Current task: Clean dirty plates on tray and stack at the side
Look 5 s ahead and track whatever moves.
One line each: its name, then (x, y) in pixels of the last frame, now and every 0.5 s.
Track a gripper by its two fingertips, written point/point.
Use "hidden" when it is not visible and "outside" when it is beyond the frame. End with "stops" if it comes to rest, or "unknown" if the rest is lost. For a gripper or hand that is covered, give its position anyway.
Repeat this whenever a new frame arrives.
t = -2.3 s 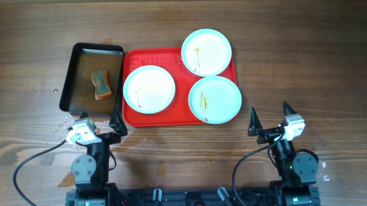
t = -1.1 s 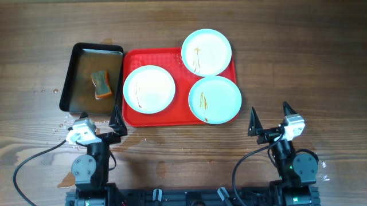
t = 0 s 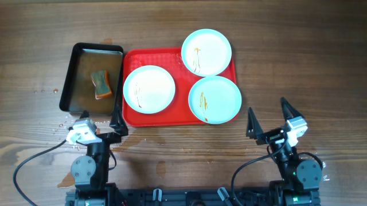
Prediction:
robot's left gripper: (88, 110)/(116, 106) (86, 106)/(115, 101) (82, 94)/(113, 85) (88, 83)/(117, 73) (80, 89)/(106, 74) (66, 86)/(90, 70) (74, 88)/(94, 74) (79, 85)/(94, 75) (94, 88)/(108, 81) (98, 87)/(110, 81) (105, 87)/(105, 87)
robot's right gripper: (250, 108)/(280, 98) (243, 85)/(272, 69) (217, 54)/(239, 42) (178, 57)/(197, 45) (172, 64)/(187, 60) (170, 86)/(182, 83) (173, 86)/(174, 86) stops

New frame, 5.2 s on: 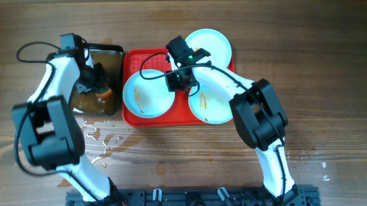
green and orange sponge: (102, 87) (99, 83) (96, 82) hidden hidden hidden hidden hidden (144, 93) (148, 102) (144, 94)
robot's left gripper: (103, 84)/(103, 84) (96, 75)/(96, 75) (96, 76)/(96, 76) (88, 76)/(88, 76) (95, 71)/(95, 70) (87, 69)/(87, 69) (87, 69)/(87, 69) (87, 69)/(87, 69) (130, 84)/(130, 84) (147, 98)/(147, 98) (137, 88)/(137, 88)

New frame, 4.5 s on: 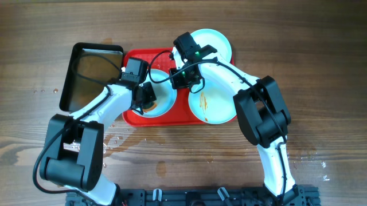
green and orange sponge: (149, 102) (144, 93) (159, 94) (147, 93) (146, 96) (149, 98) (148, 96) (148, 95) (140, 96) (145, 91) (146, 101)
robot's left gripper: (146, 98)/(146, 98) (137, 87)/(137, 87) (161, 95)/(161, 95) (146, 93)/(146, 93) (136, 90)/(136, 90) (151, 97)/(151, 97) (132, 92)/(132, 92) (151, 94)/(151, 94) (139, 96)/(139, 96) (149, 91)/(149, 91) (137, 105)/(137, 105)

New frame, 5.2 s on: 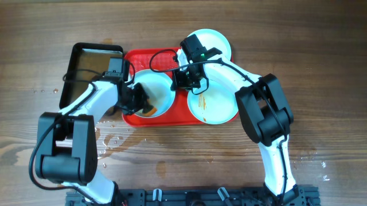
green and orange sponge: (147, 106) (139, 98) (128, 89) (118, 82) (119, 86) stops
light blue plate with thin sauce streaks: (150, 93) (150, 92) (152, 89) (159, 80) (179, 56) (175, 47) (178, 45) (175, 59) (224, 57) (261, 64) (263, 76)
robot's left gripper: (148, 103)/(148, 103) (134, 91)/(135, 91) (143, 97)/(143, 97) (116, 80)/(116, 80) (118, 84)/(118, 84) stops
robot's right gripper: (172, 89)/(172, 89) (172, 89)/(172, 89) (172, 89)/(172, 89) (182, 77)/(183, 77) (207, 52)/(207, 52) (196, 47)/(196, 47) (197, 43)/(197, 43) (186, 55)/(187, 55) (255, 49)/(255, 49) (286, 79)/(286, 79) (281, 91)/(289, 96)

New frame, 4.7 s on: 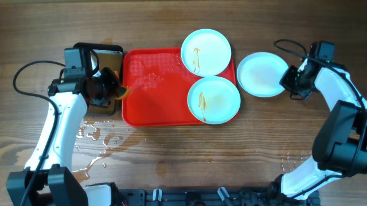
light blue plate with thick sauce streaks: (214, 100) (214, 100) (213, 100) (212, 100) (210, 100) (205, 100) (199, 99) (192, 100) (185, 102) (171, 93) (165, 95)
robot's right gripper: (285, 86)/(285, 86) (277, 82)/(285, 87) (241, 88)/(250, 90) (233, 99)/(239, 100) (234, 100)/(239, 101) (235, 101)/(236, 101) (221, 105)/(223, 105) (218, 105)/(226, 105) (209, 97)/(209, 97) (194, 83)/(194, 83) (187, 88)/(196, 87)

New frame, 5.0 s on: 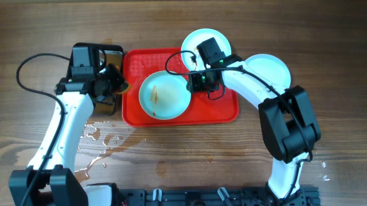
green and orange sponge: (120, 84) (138, 81) (146, 82) (147, 85) (147, 89) (146, 92) (164, 91) (154, 91) (155, 89) (154, 88) (164, 100)
robot's left gripper: (120, 79)/(120, 79) (138, 76)/(138, 76) (145, 77)/(145, 77) (149, 82)/(149, 82) (174, 93)/(174, 93) (141, 91)/(141, 91) (170, 92)/(170, 92) (152, 85)/(152, 85) (169, 99)/(169, 99) (150, 85)/(150, 85) (164, 105)/(164, 105)
robot's right gripper: (187, 88)/(196, 87) (186, 89)/(191, 90) (185, 92)/(185, 92) stops

